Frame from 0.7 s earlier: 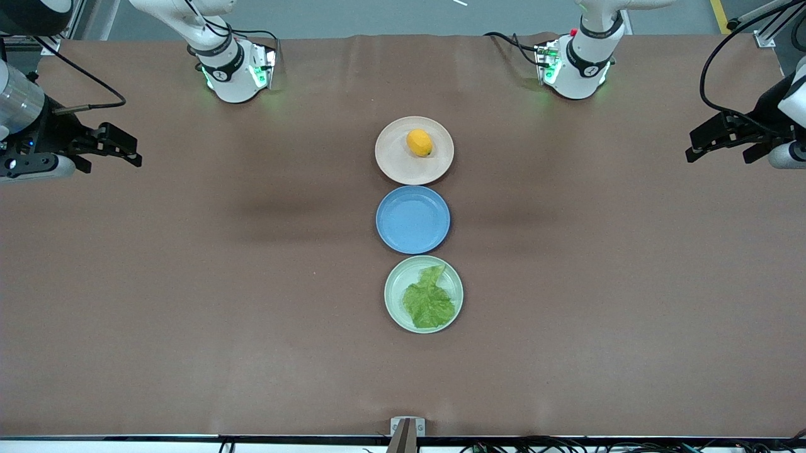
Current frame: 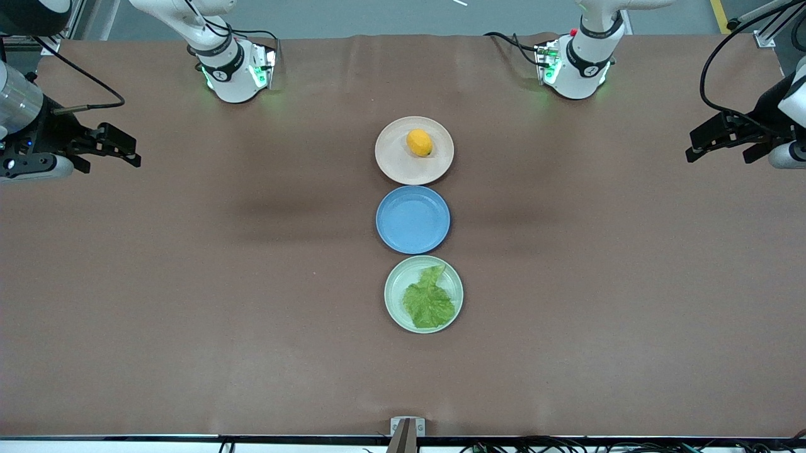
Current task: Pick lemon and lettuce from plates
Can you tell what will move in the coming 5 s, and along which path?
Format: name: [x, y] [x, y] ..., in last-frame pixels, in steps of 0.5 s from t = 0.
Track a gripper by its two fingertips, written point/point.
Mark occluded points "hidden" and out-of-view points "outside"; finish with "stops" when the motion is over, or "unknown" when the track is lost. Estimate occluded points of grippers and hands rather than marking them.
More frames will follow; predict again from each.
yellow lemon: [419, 143] [419, 143] [419, 143] [419, 143] [419, 143] [419, 143] [419, 143] [419, 143] [419, 144] [417, 148] [388, 161]
robot's left gripper: [689, 158]/[742, 159] [643, 166]/[692, 168] [535, 226]/[576, 220] [465, 272]/[497, 258] [432, 292]/[458, 275] [427, 301]/[451, 284] [426, 302]/[449, 286] [427, 303]/[443, 291] [430, 301]/[436, 297] [431, 303]/[432, 302] [432, 311]/[432, 310]
robot's right gripper: [92, 168]/[138, 163] [90, 168]/[137, 163] [94, 172]/[140, 167] [160, 200]/[198, 199] [260, 162]/[299, 166] [374, 133]/[408, 121] [403, 134]/[431, 119] [405, 144]/[430, 129] [406, 148]/[430, 132] [410, 151]/[427, 140] [389, 163]/[409, 155]

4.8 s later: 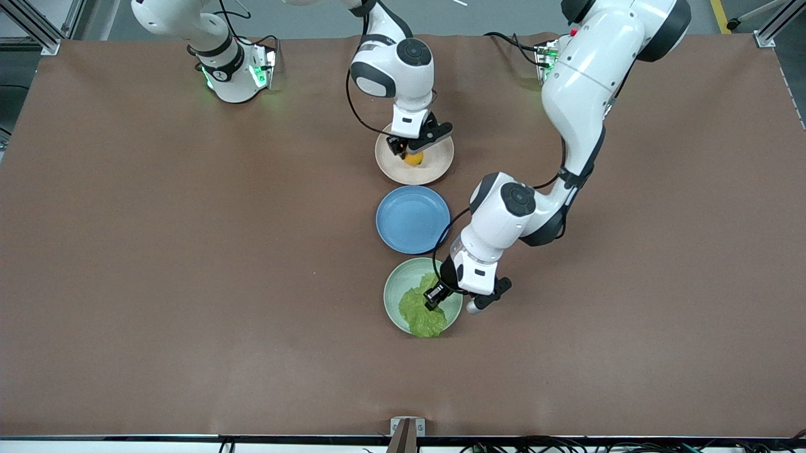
yellow lemon: [413, 152] [338, 178] [264, 204] [218, 221] [224, 223] stops
green lettuce leaf: [423, 307] [474, 285] [524, 262] [558, 246] [561, 241] stops
robot's left gripper: [428, 309]/[429, 308] [484, 301]/[484, 300] [548, 262]/[549, 261] [567, 243]/[568, 242] [570, 236]/[571, 235] [575, 243]/[584, 241] [592, 240]/[624, 235] [661, 207]/[701, 203] [690, 178]/[737, 174] [699, 159]/[751, 154] [710, 158]/[761, 154]
robot's right gripper: [402, 157]/[420, 148] [327, 184]/[352, 181] [211, 216]/[236, 217] [211, 223]/[234, 223] [223, 225]/[244, 224] [216, 226]/[241, 224] [195, 231]/[229, 229] [141, 227]/[182, 225] [107, 226]/[153, 224] [110, 220]/[156, 218] [108, 187]/[155, 184]

